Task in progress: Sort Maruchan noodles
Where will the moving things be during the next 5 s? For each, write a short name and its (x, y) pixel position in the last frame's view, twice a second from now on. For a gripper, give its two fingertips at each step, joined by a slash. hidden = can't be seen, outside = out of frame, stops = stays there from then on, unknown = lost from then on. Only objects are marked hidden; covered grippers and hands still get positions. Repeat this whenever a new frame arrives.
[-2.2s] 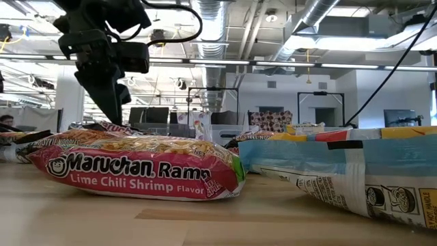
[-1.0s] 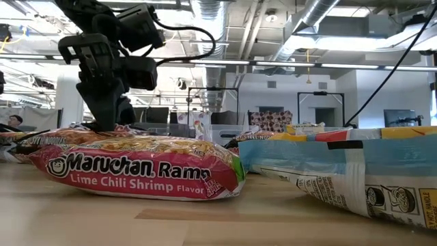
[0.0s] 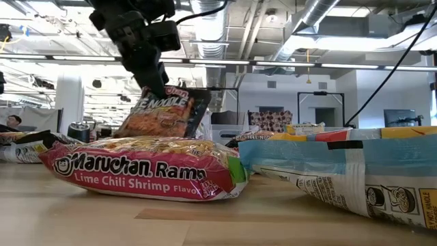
black and orange fire noodle packet: (164, 118) (181, 96) (178, 88) (178, 102) (171, 107) (172, 122) (172, 135) stops
robot's left gripper: (166, 94)/(166, 94) (184, 78)/(184, 78) (180, 75)/(180, 75) (180, 89)/(180, 89) (174, 94)/(174, 94) (180, 102)/(180, 102) (182, 101)/(182, 101) (191, 78)/(191, 78) (199, 50)/(199, 50) (184, 17)/(184, 17) (174, 15)/(174, 15)
robot's right gripper: outside outside outside/(284, 0) (277, 9)/(282, 13) (280, 16)/(286, 19) (282, 19)/(287, 22) (282, 20)/(287, 22) (282, 19)/(287, 21) (281, 17)/(287, 22) (284, 26)/(293, 34) (299, 29)/(311, 41)

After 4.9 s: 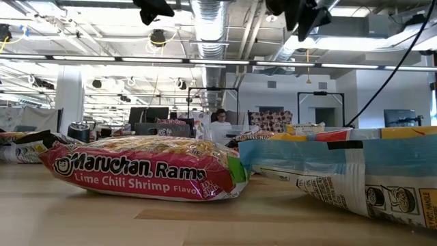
pink Maruchan ramen packet: hidden hidden hidden hidden hidden hidden hidden (434, 135) (419, 111) (365, 94) (315, 83)
light blue and white ramen packet: (355, 173) (355, 173) (355, 173) (355, 173) (356, 173) (356, 174) (360, 174) (367, 172) stops
robot's left gripper: (174, 15)/(174, 15) (174, 17)/(174, 17) (171, 22)/(171, 22) (166, 26)/(166, 26) (166, 27)/(166, 27) (165, 27)/(166, 27) (165, 28)/(165, 28) (165, 28)/(165, 28) (162, 30)/(162, 29) (168, 29)/(172, 19) (183, 45)/(187, 33)
robot's right gripper: (292, 30)/(303, 42) (357, 28)/(364, 43) outside outside outside outside outside outside outside (395, 91)/(395, 91) (313, 75)/(313, 76)

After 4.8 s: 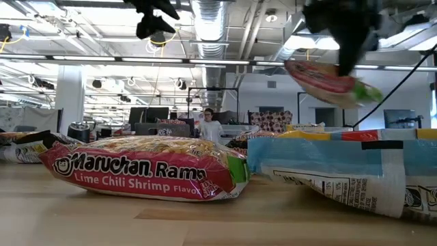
pink Maruchan ramen packet: (331, 84) (292, 82) (252, 79) (241, 83) (238, 88) (234, 97) (231, 105) (228, 112) (229, 114) (229, 121) (229, 128)
robot's left gripper: (177, 33)/(180, 21) (194, 54)/(197, 42) (203, 66)/(207, 54) (208, 66)/(212, 54) (218, 49)/(220, 37) (219, 33)/(220, 20) (216, 36)/(218, 23) (215, 37)/(218, 25) (215, 38)/(218, 26) (208, 49)/(212, 37) (205, 52)/(209, 41)
robot's right gripper: (338, 79)/(338, 79) (281, 74)/(281, 74) (253, 77)/(253, 77) (249, 79)/(249, 79) (243, 86)/(243, 86) (237, 100)/(237, 100) (234, 109)/(234, 109) (237, 110)/(237, 110) (240, 112)/(240, 112) (242, 125)/(242, 124) (242, 123)/(243, 122)

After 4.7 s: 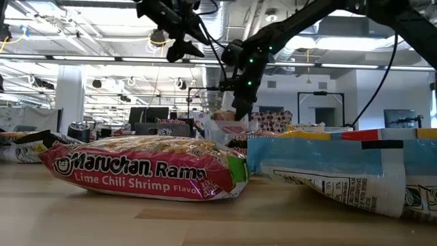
pink Maruchan ramen packet: (229, 126) (230, 130) (231, 134) (232, 138) stops
robot's left gripper: (205, 52)/(209, 41) (205, 52)/(209, 41) (205, 52)/(209, 41) (204, 45)/(207, 33) (179, 31)/(183, 19) (142, 38)/(146, 26) (105, 38)/(109, 26) (69, 32)/(74, 19) (25, 22)/(26, 1) (7, 0)/outside outside
robot's right gripper: (242, 123)/(242, 123) (243, 123)/(243, 121) (242, 123)/(242, 119) (246, 112)/(246, 109) (262, 101)/(263, 101) (271, 98)/(272, 98) (267, 94)/(268, 95) (266, 92)/(267, 93) (265, 84)/(266, 87) (272, 71)/(273, 75) (282, 61)/(282, 66)

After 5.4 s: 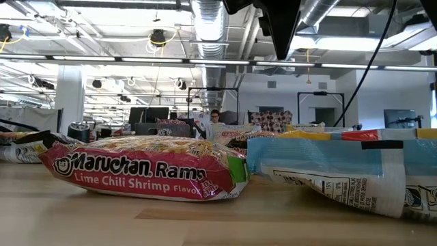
pink Maruchan ramen packet: hidden hidden hidden hidden hidden hidden (1, 142) (12, 102) (29, 70) (54, 70) (87, 64)
robot's left gripper: outside outside outside outside outside outside outside outside (29, 55)/(29, 55) (60, 59)/(60, 59) (95, 49)/(95, 49)
robot's right gripper: (286, 56)/(286, 62) (280, 55)/(282, 62) (276, 55)/(278, 61) (268, 54)/(270, 61) (270, 52)/(272, 59) (268, 53)/(270, 60) (262, 59)/(266, 65) (256, 64)/(259, 70) (219, 47)/(223, 58) (197, 41)/(202, 57) (182, 23)/(185, 43)

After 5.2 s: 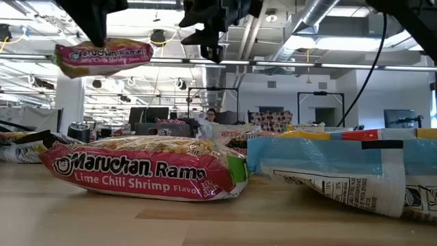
pink Maruchan ramen packet: (102, 58) (121, 59) (140, 60) (158, 61) (171, 57) (182, 53) (180, 60) (182, 64) (206, 78) (227, 90) (239, 91)
robot's left gripper: (103, 48)/(103, 48) (118, 52)/(118, 52) (144, 54)/(144, 54) (158, 53)/(158, 53) (170, 50)/(170, 50) (181, 48)/(181, 48) (183, 50)/(183, 50) (184, 54)/(186, 51) (192, 36)/(195, 32) (189, 28)/(191, 25) (176, 38)/(179, 36)
robot's right gripper: (180, 25)/(182, 43) (183, 21)/(183, 38) (185, 24)/(186, 42) (186, 31)/(189, 49) (186, 36)/(191, 57) (188, 42)/(194, 62) (190, 48)/(192, 55) (191, 50)/(193, 56) (211, 65)/(212, 71) (231, 77)/(233, 82) (242, 77)/(243, 82)

